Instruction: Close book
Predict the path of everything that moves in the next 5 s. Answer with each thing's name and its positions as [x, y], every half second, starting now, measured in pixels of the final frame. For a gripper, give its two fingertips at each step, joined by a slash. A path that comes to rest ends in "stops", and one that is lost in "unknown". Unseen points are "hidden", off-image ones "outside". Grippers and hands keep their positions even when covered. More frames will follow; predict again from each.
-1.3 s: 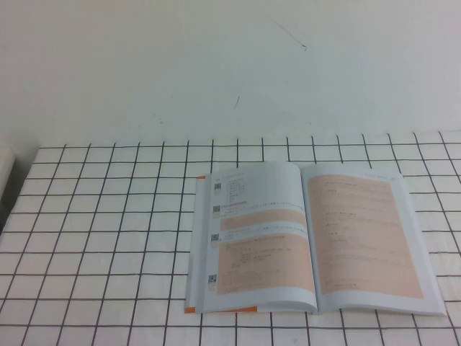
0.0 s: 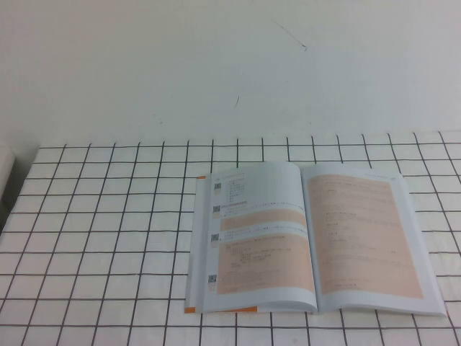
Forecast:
left gripper: outside outside outside outside outside outside outside [66, 249]/[68, 259] [120, 226]/[121, 236] [148, 226]/[147, 238] [176, 225]/[173, 241]
right gripper: outside outside outside outside outside outside outside [380, 212]/[384, 226] [340, 228]/[345, 240] [341, 235]/[347, 248] [343, 242]/[349, 256]

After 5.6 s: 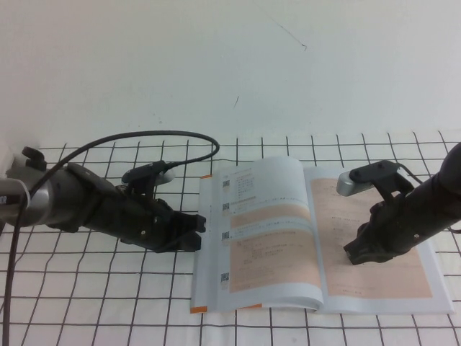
white and orange textbook: [316, 239] [328, 236] [318, 234] [320, 234] [321, 234] [321, 234] [315, 229] [333, 228] [348, 223] [359, 225] [361, 229]
left gripper: [205, 224]/[201, 244] [237, 226]/[230, 243] [297, 189]/[290, 205] [262, 186]/[249, 209] [227, 183]/[208, 213] [197, 185]/[176, 223] [221, 197]/[202, 234] [259, 185]/[252, 224] [321, 141]/[326, 178] [370, 1]/[365, 10] [267, 107]/[264, 118]
right gripper: [344, 249]/[352, 264] [344, 246]/[351, 263] [344, 244]/[352, 262] [355, 239]/[362, 259] [367, 234]/[372, 255] [372, 230]/[377, 252] [366, 225]/[370, 249] [365, 224]/[369, 248] [364, 224]/[368, 248] [380, 221]/[385, 243] outside

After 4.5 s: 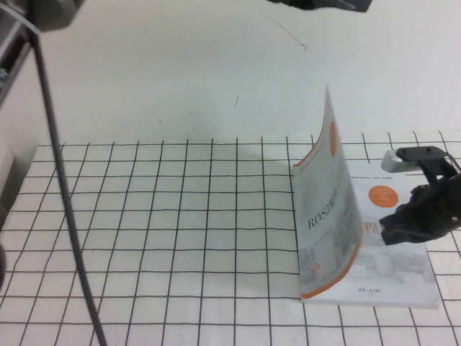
white and orange textbook: [359, 225] [361, 229] [363, 232] stops
left gripper: [370, 1]/[365, 10] [267, 107]/[264, 118] [163, 212]/[162, 227] [86, 298]/[88, 316] [89, 308]/[91, 324] [92, 319]/[95, 332] [95, 329]/[99, 340] outside outside outside outside

